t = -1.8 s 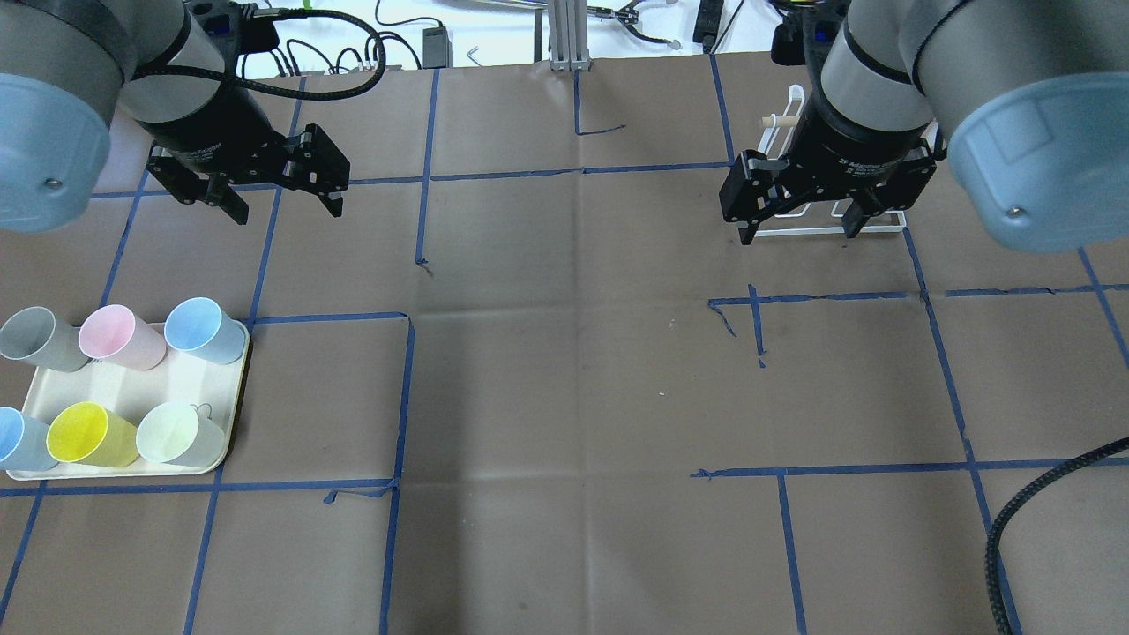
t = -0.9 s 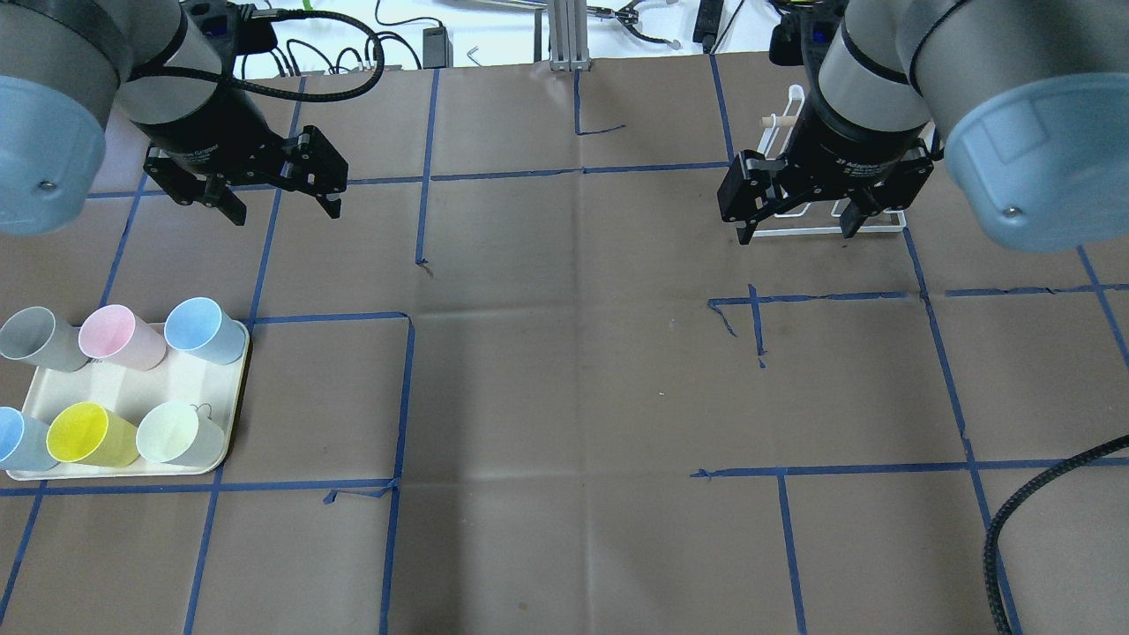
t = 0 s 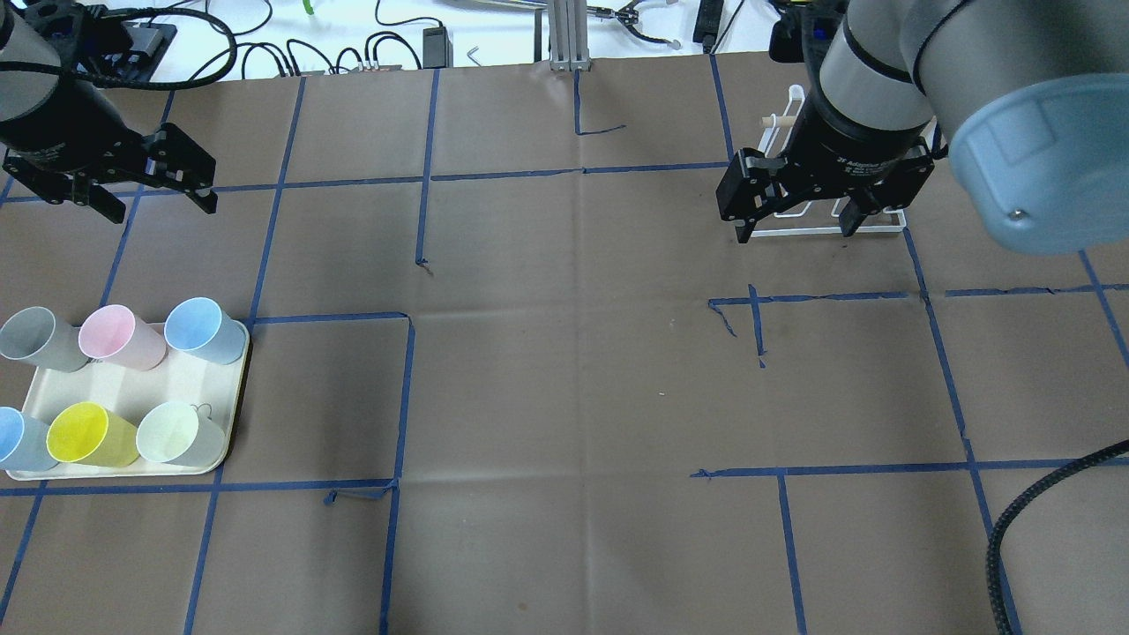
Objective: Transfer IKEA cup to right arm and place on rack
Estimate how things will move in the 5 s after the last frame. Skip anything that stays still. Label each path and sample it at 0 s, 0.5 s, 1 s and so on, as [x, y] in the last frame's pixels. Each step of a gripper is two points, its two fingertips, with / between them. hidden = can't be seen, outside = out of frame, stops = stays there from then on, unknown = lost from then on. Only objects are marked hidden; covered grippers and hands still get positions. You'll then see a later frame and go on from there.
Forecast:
light blue cup: [205, 332] [205, 332] [205, 332] [205, 332] [205, 332] [205, 332] [201, 331] [187, 324] [162, 291] [160, 237] [194, 174]
robot's left gripper: [126, 216]/[211, 207] [120, 234]/[200, 230] [147, 289]/[217, 291] [177, 313]/[241, 316] [193, 328]/[254, 329] [190, 333]/[253, 329] [201, 336]/[239, 334] [210, 319]/[212, 319] [182, 286]/[184, 286] [143, 223]/[145, 223] [208, 165]/[210, 165]
robot's right gripper: [743, 236]/[837, 231] [739, 233]/[833, 230] [735, 229]/[828, 227] [695, 192]/[782, 208] [650, 148]/[724, 186] [617, 108]/[673, 168] [608, 93]/[637, 175] [600, 115]/[616, 193] [597, 104]/[610, 177] [598, 81]/[609, 153] [615, 93]/[622, 167]

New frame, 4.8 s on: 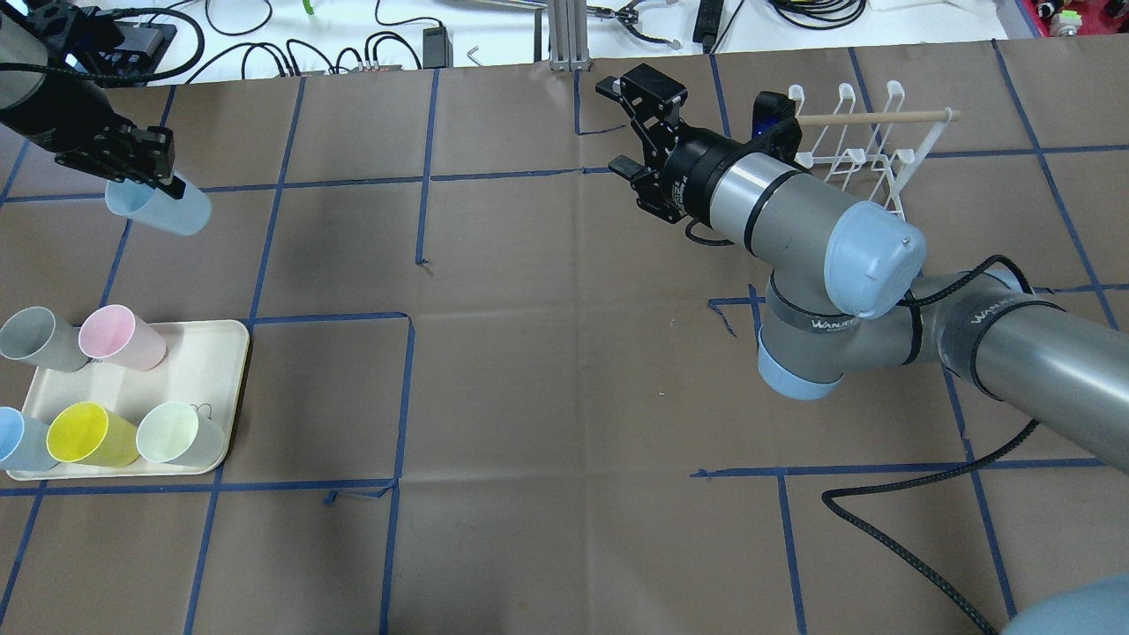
light blue cup: [159, 203] [256, 124] [352, 47] [421, 94] [489, 141] [529, 168] [536, 172] [542, 176] stops
robot's left gripper: [176, 193]/[178, 192] [271, 106]/[272, 106] [361, 55]/[363, 55] [444, 95]/[446, 96] [500, 168]/[501, 169] [546, 202]/[547, 204] stops
robot's right gripper: [604, 87]/[614, 159] [645, 91]/[645, 167] [661, 88]/[659, 165] [674, 86]/[671, 164] [671, 89]/[659, 169] [628, 115]/[621, 193] [612, 135]/[609, 212] [593, 146]/[593, 222] [577, 140]/[576, 217] [564, 139]/[564, 215] [553, 134]/[553, 210]

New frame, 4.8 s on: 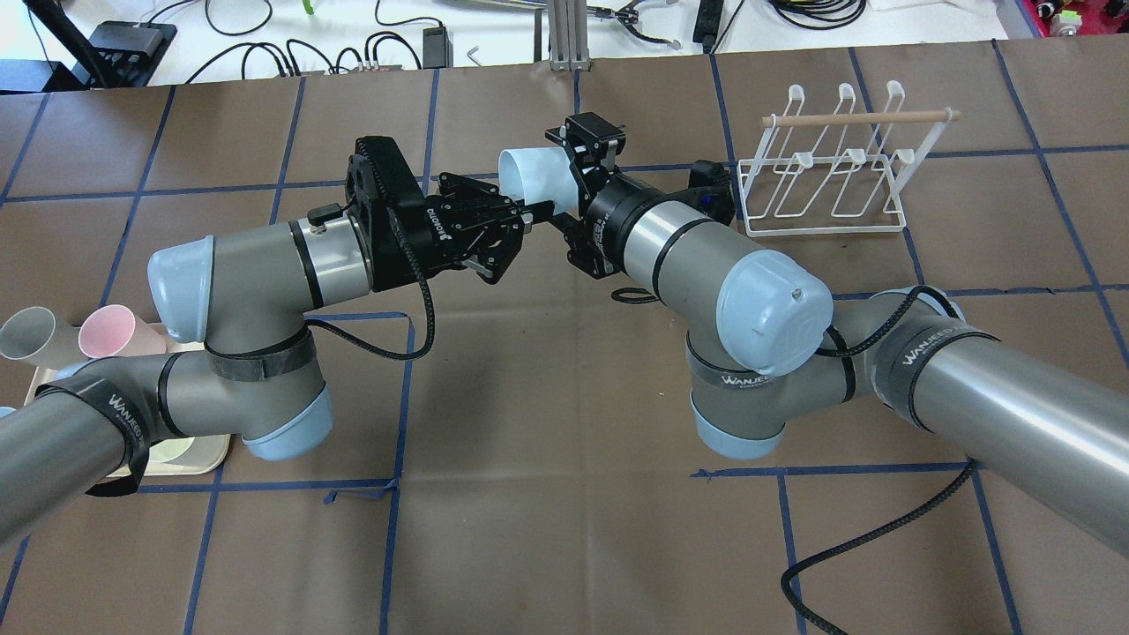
light blue cup: [547, 178] [545, 177] [545, 176] [545, 178] [552, 175] [605, 138] [663, 104] [722, 73] [776, 52] [803, 44] [802, 55]
robot's left gripper: [552, 205]/[552, 207] [551, 205]/[552, 207] [551, 203]/[552, 205] [537, 184]/[556, 209] [498, 163]/[540, 215] [415, 146]/[464, 185] [325, 133]/[386, 145] [273, 136]/[346, 135] [238, 196]/[323, 181] [190, 257]/[280, 239] [96, 336]/[183, 321]
robot's right gripper: [555, 136]/[555, 213] [550, 135]/[550, 208] [548, 142]/[548, 200] [548, 144]/[548, 201] [555, 139]/[555, 196] [610, 100]/[612, 155] [659, 63]/[681, 106] [708, 41]/[747, 64] [764, 20]/[809, 28] [780, 34]/[829, 30] [776, 44]/[823, 39]

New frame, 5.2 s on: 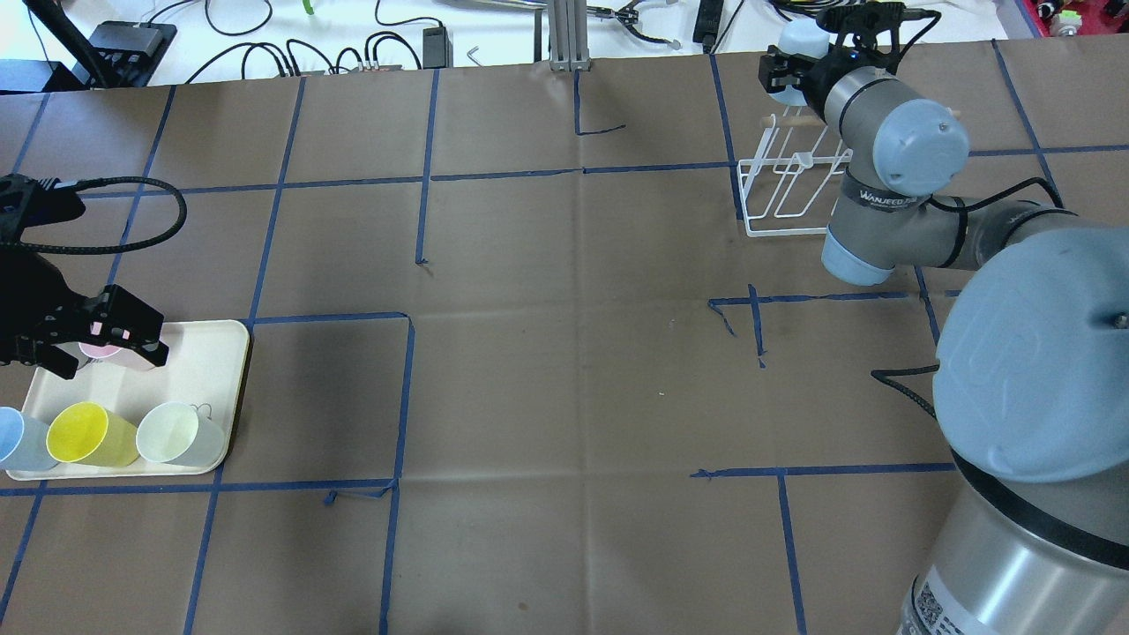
light blue cup: [799, 63] [782, 113] stops
pale whitish cup: [180, 436] [180, 436] [180, 436] [180, 436] [180, 436] [179, 436] [165, 431] [119, 368] [73, 284] [168, 146] [272, 119]
robot's left gripper: [80, 368]/[164, 356] [108, 393]/[185, 389] [150, 406]/[218, 404] [157, 422]/[223, 421] [156, 436]/[222, 434] [170, 441]/[216, 439] [186, 435]/[188, 435] [139, 391]/[140, 391] [88, 278]/[90, 278] [174, 141]/[175, 141] [292, 53]/[293, 53]
robot's right gripper: [773, 52]/[819, 48] [767, 65]/[820, 61] [764, 62]/[828, 57] [763, 24]/[832, 17] outside [721, 15]/[806, 6] [663, 52]/[736, 74] [649, 63]/[693, 124] [639, 80]/[654, 154] [626, 84]/[627, 164] [608, 90]/[608, 171]

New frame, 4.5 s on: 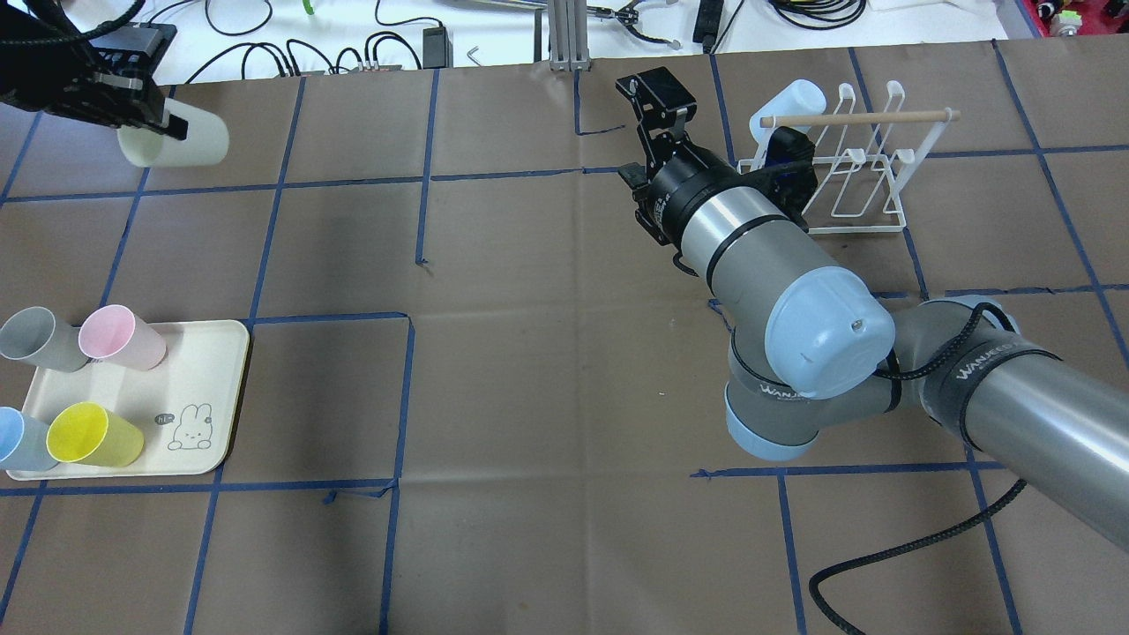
pale whitish cup: [175, 136] [280, 118] [385, 100] [484, 117] [533, 150] stops
robot's left gripper: [181, 133]/[182, 132] [302, 51]/[303, 51] [409, 81]/[410, 82] [486, 152]/[487, 153] [537, 184]/[539, 185] stops
robot's right gripper: [626, 84]/[626, 164] [606, 91]/[606, 171] [596, 96]/[598, 176] [593, 100]/[593, 180] [590, 99]/[589, 180] [588, 105]/[587, 186] [577, 99]/[577, 180] [555, 103]/[559, 183] [551, 106]/[555, 182] [548, 113]/[552, 176] [542, 117]/[546, 176]

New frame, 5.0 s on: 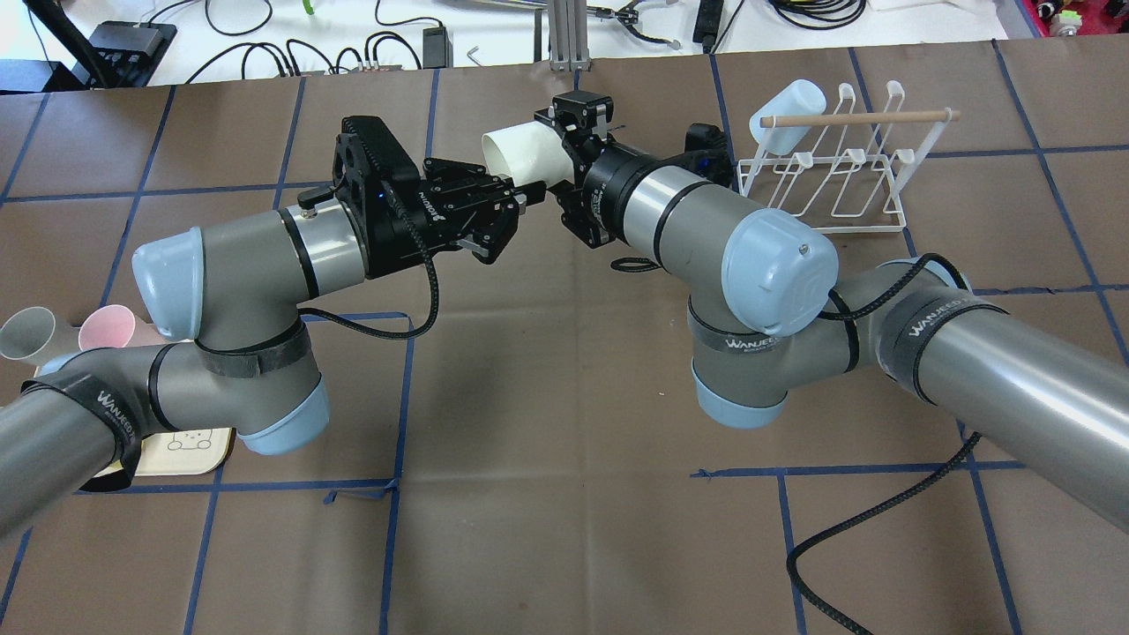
pale whitish cup: [531, 153] [530, 153] [529, 152] [565, 127] [648, 93] [753, 58] [837, 25] [889, 13] [895, 31] [901, 50] [897, 70]
robot's left gripper: [539, 182]/[544, 188] [521, 169]/[553, 201] [492, 155]/[540, 199] [398, 131]/[448, 161] [321, 138]/[382, 146] [288, 156]/[353, 151] [277, 169]/[356, 162] [252, 200]/[340, 193] [260, 225]/[345, 218] stops
robot's right gripper: [542, 117]/[547, 176] [540, 117]/[545, 176] [542, 115]/[546, 174] [565, 86]/[568, 145] [647, 50]/[665, 100] [754, 12]/[786, 46] outside outside outside [894, 20]/[942, 24] [880, 47]/[927, 51]

